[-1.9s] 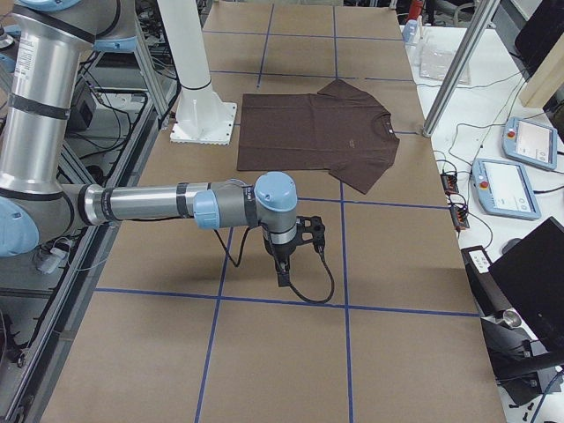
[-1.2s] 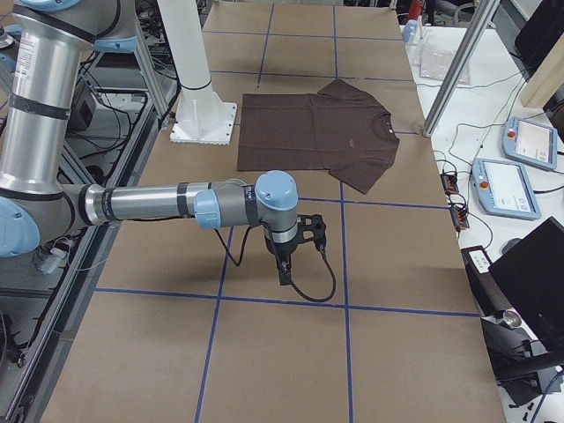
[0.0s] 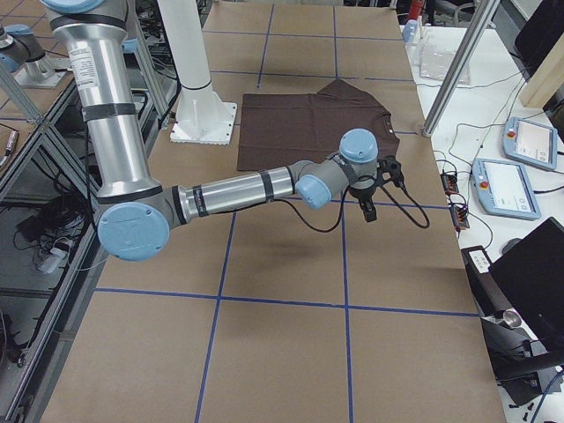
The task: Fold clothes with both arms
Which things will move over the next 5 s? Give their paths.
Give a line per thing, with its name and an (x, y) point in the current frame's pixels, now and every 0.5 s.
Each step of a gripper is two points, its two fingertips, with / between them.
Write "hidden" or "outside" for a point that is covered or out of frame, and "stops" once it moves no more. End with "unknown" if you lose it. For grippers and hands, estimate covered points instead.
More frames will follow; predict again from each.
robot's right gripper: (359, 193)/(368, 218) (376, 164)/(380, 186) (375, 167)/(377, 186) (368, 174)/(370, 191) (366, 177)/(368, 194) (366, 178)/(368, 195) (365, 179)/(367, 196) (366, 181)/(367, 195) (367, 184)/(367, 186) (369, 173)/(369, 174) (366, 145)/(366, 145)

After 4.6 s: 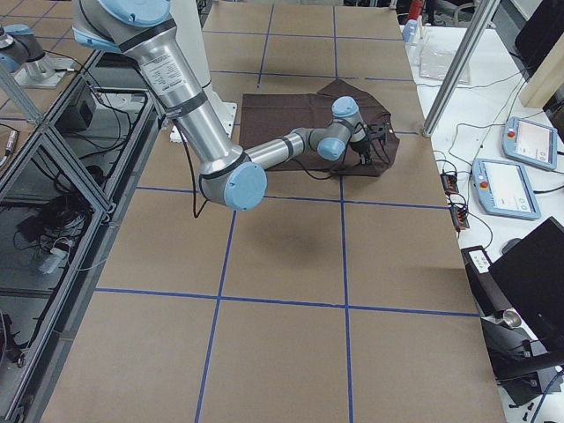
robot's left gripper: outside outside outside outside (343, 35)/(335, 42) (343, 59)/(341, 62) (344, 69)/(344, 72) (344, 75)/(343, 77) (341, 78)/(340, 80) stops
robot's right gripper: (369, 165)/(369, 165) (365, 143)/(365, 143) (363, 140)/(362, 142) (367, 133)/(368, 145) (371, 136)/(374, 155) (372, 141)/(376, 160) (371, 143)/(375, 162) stops

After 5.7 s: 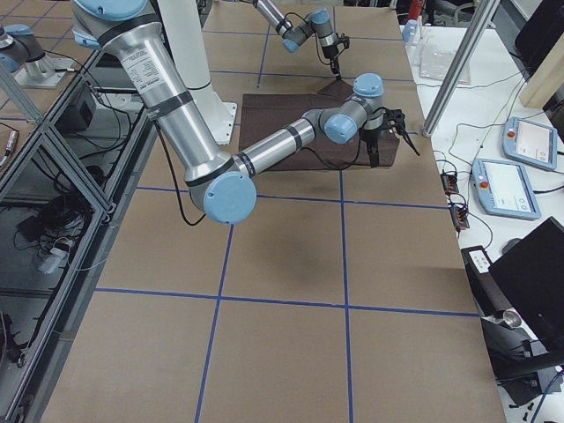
robot's left gripper: (339, 79)/(339, 81) (339, 80)/(339, 80) (342, 83)/(342, 83) (345, 95)/(345, 95) (349, 101)/(349, 101) (347, 93)/(346, 99) (326, 83)/(322, 91) (292, 84)/(288, 90) (262, 85)/(261, 90) (247, 90)/(247, 95) (246, 93)/(245, 98)
robot's right gripper: (370, 147)/(374, 166) (370, 147)/(374, 166) (370, 146)/(374, 165) (369, 146)/(373, 165) (369, 146)/(372, 165) (368, 144)/(371, 163) (337, 141)/(338, 160) (298, 137)/(295, 157) (269, 143)/(263, 160) (263, 143)/(258, 162) (263, 143)/(258, 162)

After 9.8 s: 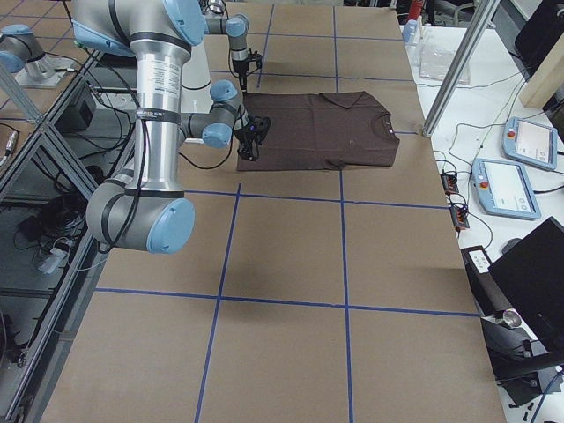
dark brown T-shirt: (316, 131) (316, 131) (316, 131) (316, 131) (316, 131) (316, 131) (315, 131) (315, 130) (315, 129) (301, 125) (304, 125)
robot's left gripper: (245, 96)/(245, 96) (248, 95)/(248, 95) (249, 95)/(249, 95) (249, 95)/(249, 95) (250, 95)/(250, 95) (250, 95)/(250, 95) (250, 95)/(250, 95) (250, 94)/(250, 94) (249, 88)/(249, 88) (239, 58)/(239, 58) (253, 56)/(253, 56)
robot's right gripper: (259, 145)/(252, 161) (249, 149)/(243, 164) (244, 159)/(240, 171) (243, 162)/(238, 173) (242, 161)/(238, 172) (243, 161)/(238, 172) (243, 162)/(239, 171) (242, 167)/(241, 167) (241, 156)/(241, 157) (227, 124)/(227, 124) (244, 113)/(243, 114)

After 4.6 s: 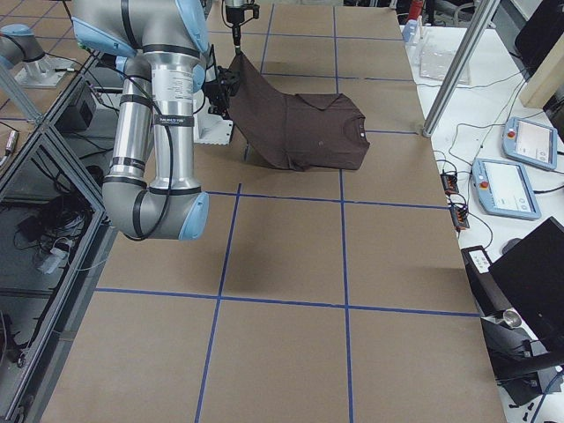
dark brown T-shirt: (297, 123) (306, 125) (314, 127) (321, 129) stops
robot's left gripper: (239, 55)/(239, 55) (263, 57)/(263, 57) (300, 56)/(300, 56) (324, 66)/(324, 66) (335, 80)/(335, 80) (338, 88)/(338, 88) (339, 88)/(339, 90) (330, 76)/(327, 85) (306, 76)/(303, 84) (294, 88)/(293, 91) (289, 91)/(288, 94)
robot's right gripper: (227, 119)/(227, 120) (254, 112)/(254, 112) (295, 116)/(295, 117) (329, 127)/(328, 127) (350, 145)/(350, 146) (352, 157)/(351, 157) (350, 158)/(349, 161) (352, 145)/(348, 159) stops

